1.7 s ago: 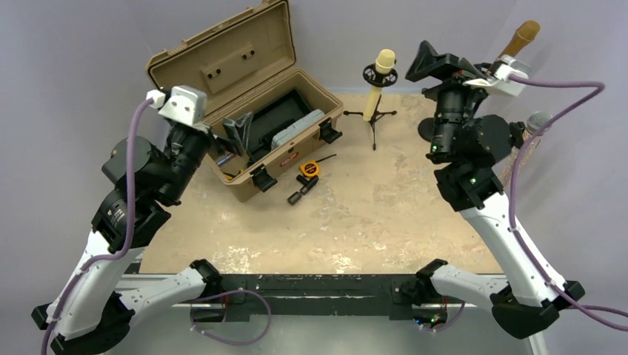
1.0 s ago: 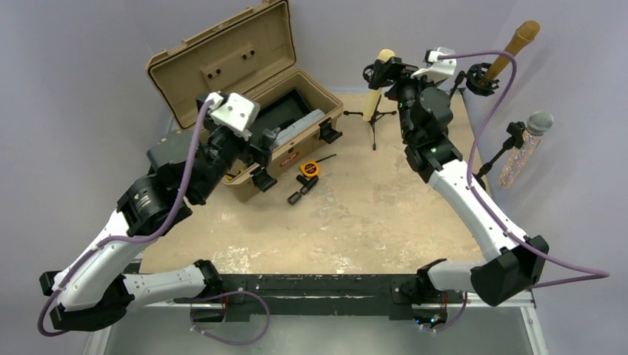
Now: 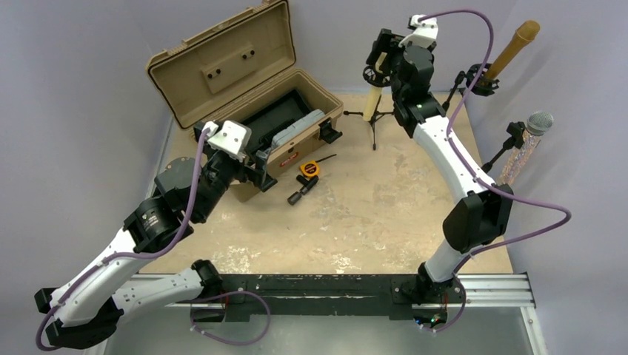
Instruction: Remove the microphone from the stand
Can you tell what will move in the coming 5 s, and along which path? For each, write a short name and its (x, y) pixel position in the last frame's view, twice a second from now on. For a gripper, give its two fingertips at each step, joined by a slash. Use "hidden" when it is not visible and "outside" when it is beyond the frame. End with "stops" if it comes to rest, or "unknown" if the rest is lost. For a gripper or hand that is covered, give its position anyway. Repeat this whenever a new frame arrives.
cream microphone: (378, 85) (380, 78) (383, 70) (386, 63) (403, 43) (382, 50) (337, 130) (317, 213) (321, 219) (325, 225) (325, 225)
robot's left gripper: (233, 128)/(270, 147) (232, 129)/(269, 148) (233, 129)/(269, 149) (234, 129)/(271, 149) (235, 129)/(271, 149) (232, 130)/(268, 148) (197, 132)/(237, 139) (193, 132)/(234, 135) (197, 131)/(237, 135) (201, 131)/(240, 135) (206, 131)/(245, 137)
robot's right gripper: (375, 43)/(404, 49) (373, 54)/(397, 58) (382, 50)/(397, 53) (390, 27)/(407, 31) outside/(430, 4) outside (296, 111)/(306, 98) (290, 210)/(296, 204) (302, 193)/(310, 192) (302, 199)/(312, 196) (300, 201)/(311, 198)

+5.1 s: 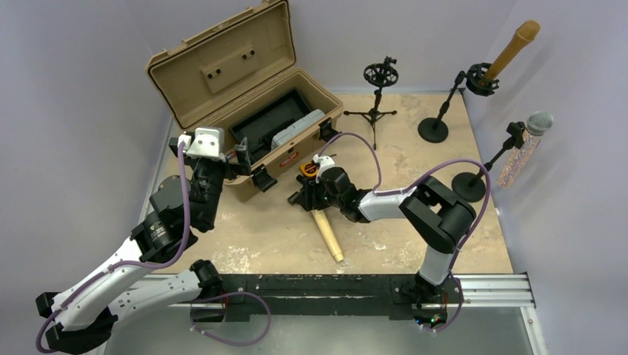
black tripod microphone stand: (376, 100) (376, 100) (376, 100) (376, 100) (376, 99) (377, 98) (378, 98) (380, 98) (375, 105) (379, 116) (384, 122)
robot's right gripper: (299, 201)/(310, 198) (297, 202)/(310, 198) (298, 166)/(324, 160) (365, 114)/(392, 123) (372, 81)/(395, 87) (377, 78)/(396, 80) (371, 79)/(381, 79) (386, 81)/(388, 81) (379, 100)/(380, 101) (387, 114)/(389, 116) (399, 124)/(400, 126)

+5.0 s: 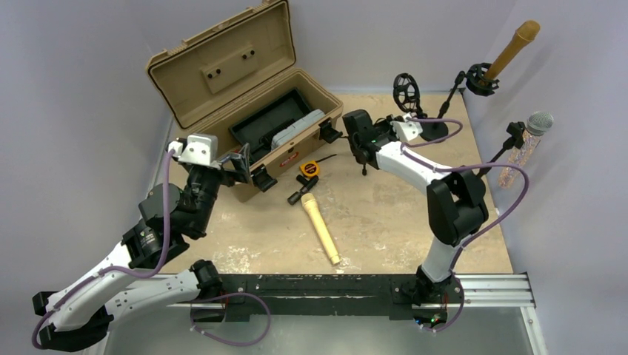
black tripod microphone stand: (385, 123) (378, 137) (373, 137) (368, 144) (364, 149) (368, 146) (368, 146) (368, 146) (365, 144) stops
robot's left gripper: (210, 135)/(248, 143) (219, 135)/(256, 144) (231, 137)/(266, 148) (230, 137)/(266, 148) (231, 137)/(267, 148) (268, 138)/(301, 155) (335, 143)/(360, 142) (360, 153)/(375, 146) (356, 141)/(365, 137) (337, 142)/(353, 136) (307, 140)/(328, 144)
robot's right gripper: (399, 125)/(400, 127) (385, 125)/(387, 126) (385, 126)/(388, 128) (362, 133)/(387, 140) (351, 140)/(379, 146) (348, 153)/(374, 162) (357, 156)/(379, 169) (376, 145)/(396, 160) (396, 132)/(417, 146) (380, 129)/(401, 137) (373, 110)/(390, 120)

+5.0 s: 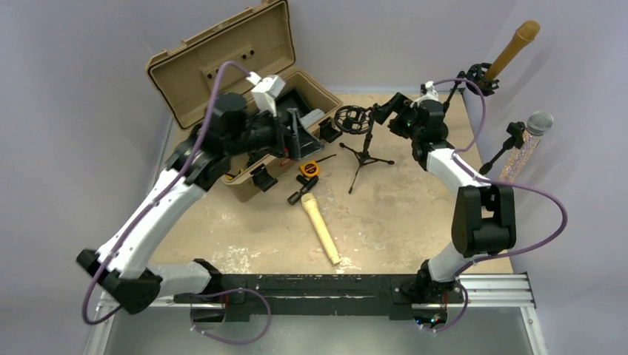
black tripod microphone stand: (361, 142) (361, 142) (359, 144) (359, 144) (359, 145) (357, 147) (357, 148) (356, 148) (354, 150) stops
robot's left gripper: (302, 138)/(323, 144) (285, 141)/(308, 153) (284, 140)/(308, 153) (285, 141)/(308, 155) (282, 141)/(306, 155) (282, 141)/(306, 155) (282, 141)/(306, 155) (283, 142)/(306, 156) (285, 142)/(308, 156) (289, 144)/(312, 158) (290, 146)/(313, 160)
robot's right gripper: (373, 111)/(390, 120) (367, 124)/(380, 131) (364, 131)/(376, 138) (369, 122)/(380, 127) (367, 135)/(378, 141) (365, 136)/(374, 142) (361, 141)/(368, 147) (362, 142)/(364, 145) (359, 143)/(361, 145) (354, 144)/(356, 145) (353, 141)/(362, 143)

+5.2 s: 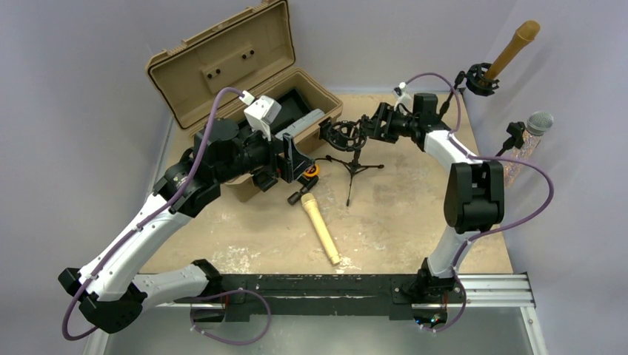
robot's left gripper: (290, 146)/(313, 160) (289, 145)/(311, 160) (287, 145)/(310, 160) (287, 145)/(310, 160) (288, 145)/(311, 160) (288, 146)/(311, 160) (288, 146)/(311, 160) (293, 149)/(316, 164) (295, 150)/(317, 165) (293, 149)/(317, 165) (304, 159)/(326, 169)
robot's right gripper: (358, 132)/(368, 136) (353, 132)/(364, 136) (350, 141)/(360, 144) (351, 143)/(358, 145) (351, 142)/(358, 144) (353, 147)/(358, 148) (353, 147)/(356, 147) (345, 150)/(347, 149) (342, 149)/(342, 148) (346, 139)/(355, 138) (354, 132)/(370, 134)

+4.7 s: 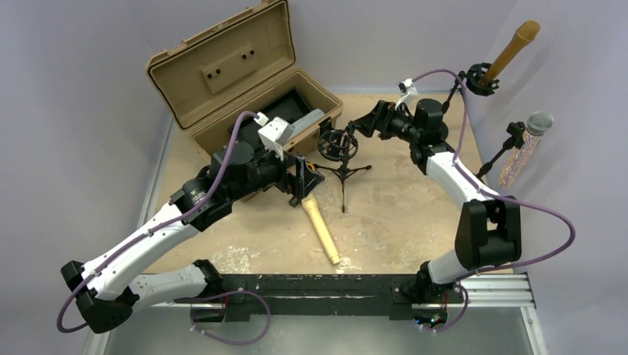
black tripod microphone stand: (341, 159) (341, 159) (341, 159) (343, 158) (343, 163) (342, 167) (341, 168) (341, 169) (342, 170) (342, 172) (346, 176)
robot's left gripper: (299, 159)/(322, 175) (318, 180)/(341, 195) (335, 169)/(356, 181) (340, 152)/(353, 158) (347, 162)/(350, 164) (352, 170)/(355, 173) (351, 171)/(353, 173) (352, 171)/(354, 173) (353, 172)/(355, 174) (353, 172)/(356, 175) (357, 176)/(359, 179)
robot's right gripper: (353, 123)/(367, 123) (355, 133)/(372, 134) (356, 136)/(374, 136) (358, 138)/(376, 138) (356, 153)/(371, 153) (354, 167)/(361, 171) (360, 154)/(369, 162) (354, 149)/(361, 158) (346, 158)/(350, 163) (347, 161)/(349, 163) (351, 164)/(353, 165)

